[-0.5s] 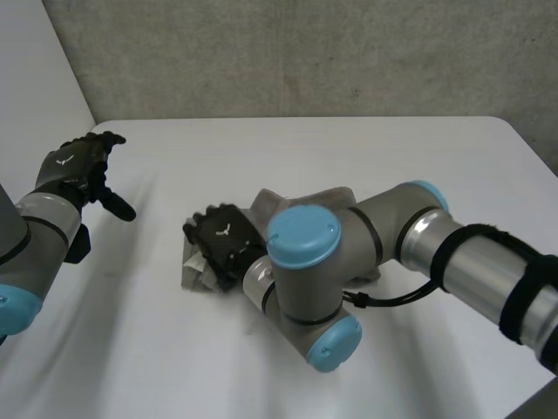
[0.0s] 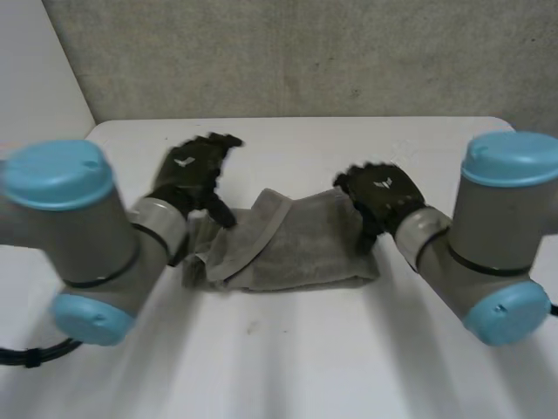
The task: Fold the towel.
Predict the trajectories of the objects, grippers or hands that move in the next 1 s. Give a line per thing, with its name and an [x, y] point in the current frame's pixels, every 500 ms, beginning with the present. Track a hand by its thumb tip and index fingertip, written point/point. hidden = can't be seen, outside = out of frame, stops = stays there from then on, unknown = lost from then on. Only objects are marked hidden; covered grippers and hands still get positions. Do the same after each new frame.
left five-fingered robot hand: [232, 224]/[241, 142] [238, 261]/[235, 196] [216, 264]/[205, 196]
right five-fingered robot hand: [360, 251]/[336, 182] [365, 268]/[355, 244] [367, 266]/[356, 241]

